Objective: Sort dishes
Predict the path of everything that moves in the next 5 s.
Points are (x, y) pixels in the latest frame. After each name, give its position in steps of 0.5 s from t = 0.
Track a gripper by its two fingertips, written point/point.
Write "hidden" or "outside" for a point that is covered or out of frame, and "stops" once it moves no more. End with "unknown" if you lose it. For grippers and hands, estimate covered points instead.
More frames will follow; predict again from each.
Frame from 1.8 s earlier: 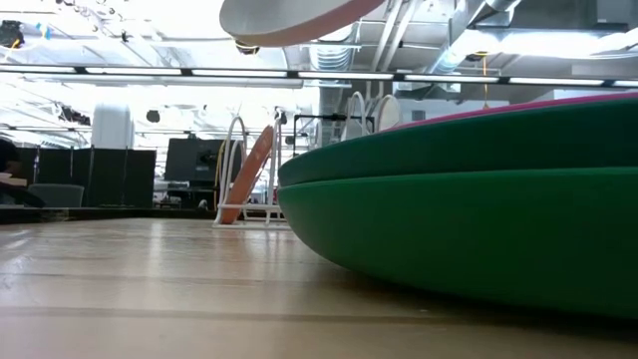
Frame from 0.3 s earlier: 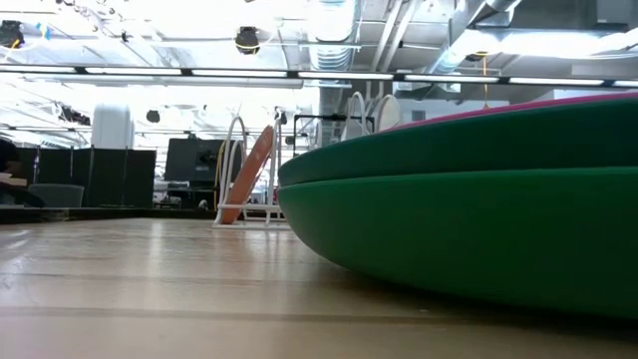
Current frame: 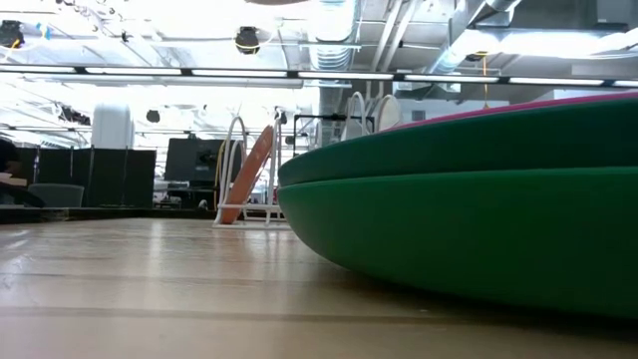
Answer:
white plate: (279, 0) (339, 0) (377, 0) hidden hidden hidden hidden (477, 4) (492, 4) (483, 2) (482, 4)

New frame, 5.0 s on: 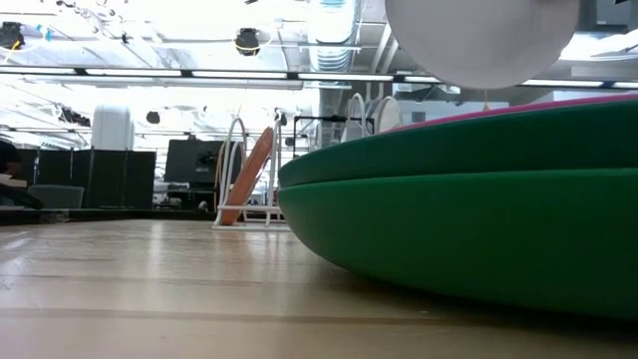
white plate: (482, 4) (480, 6) (476, 4) (452, 1) (407, 0) (368, 0) (329, 3) (300, 14) (297, 41) (300, 71) (299, 90)
robot's left gripper: outside outside outside outside outside outside outside outside (290, 5)/(290, 6) (297, 39)/(297, 39) (299, 55)/(298, 56)
robot's right gripper: outside outside outside outside outside outside outside (500, 31)/(505, 32) (491, 47)/(499, 44) stops

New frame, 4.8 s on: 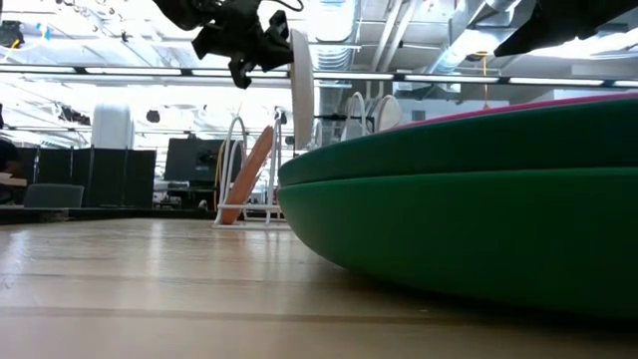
white plate: (302, 89) (295, 93) (296, 108) (303, 130) (301, 140) (299, 150) (299, 156) (301, 156) (303, 156) (305, 153) (300, 163)
robot's left gripper: (300, 54)/(300, 54) (295, 60)/(294, 60) (298, 68)/(298, 68) (310, 100)/(310, 100) (307, 111)/(307, 111) (304, 117)/(303, 118) (313, 113)/(309, 116) (322, 107)/(313, 115) (321, 105)/(312, 113) (322, 103)/(313, 109) (317, 112)/(306, 121)
robot's right gripper: (492, 50)/(499, 47) (492, 50)/(499, 47) (487, 57)/(496, 54) (488, 60)/(496, 57) (488, 61)/(496, 57) (488, 61)/(496, 57) (489, 62)/(496, 58) (489, 64)/(497, 60) stops

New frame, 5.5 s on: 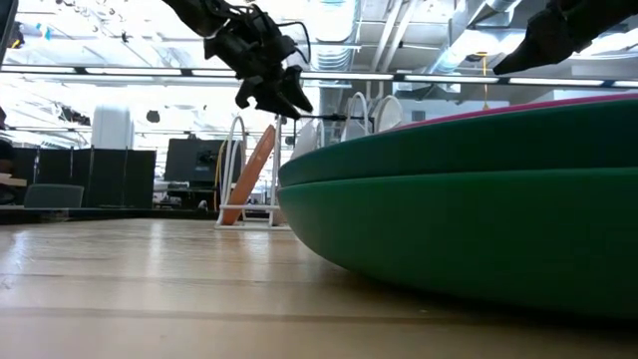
pink plate: (558, 150) (558, 150) (558, 150) (558, 150) (558, 150) (558, 150) (558, 150) (565, 135) (572, 120) (578, 105) hidden
dark teal plate: (548, 179) (548, 179) (548, 179) (548, 179) (548, 179) (548, 179) (548, 179) (554, 180) (560, 180) (566, 181) (578, 176)
green plate: (548, 237) (548, 237) (548, 237) (548, 237) (548, 237) (548, 237) (548, 237) (554, 238) (560, 239) (565, 239) (578, 240)
robot's left gripper: (309, 110)/(298, 117) (291, 75)/(283, 65) (277, 18)/outside (306, 87)/(308, 67) (300, 153)/(309, 143) (317, 156)/(330, 142) (323, 157)/(332, 131) (318, 158)/(326, 130) stops
robot's right gripper: (491, 68)/(498, 64) (493, 74)/(499, 70) (506, 92)/(511, 99) (511, 20)/(506, 48) (612, 29)/(594, 69) (585, 63)/(577, 94) (635, 120)/(634, 148) outside outside outside (566, 155)/(567, 155)

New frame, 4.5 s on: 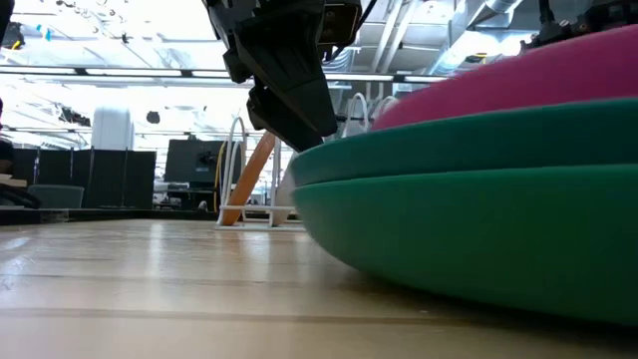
dark teal plate: (566, 181) (578, 176) (591, 171) (594, 168) (582, 168) (556, 174) (528, 189) (475, 196) (456, 198) (445, 199) (445, 199)
green plate: (565, 239) (578, 240) (591, 241) (594, 241) (582, 241) (556, 238) (526, 236) (473, 232) (453, 230) (442, 228) (442, 228)
robot's left gripper: (319, 158)/(325, 131) (319, 158)/(326, 131) (310, 141)/(313, 104) (356, 115)/(374, 68) (433, 195)/(459, 175) (390, 227)/(406, 231) (361, 222)/(372, 232) (326, 209)/(331, 225) (319, 203)/(326, 222) (313, 133)/(320, 136) (292, 17)/outside
robot's right gripper: outside (566, 155)/(567, 155) (589, 43)/(589, 43) outside outside outside outside outside outside outside outside

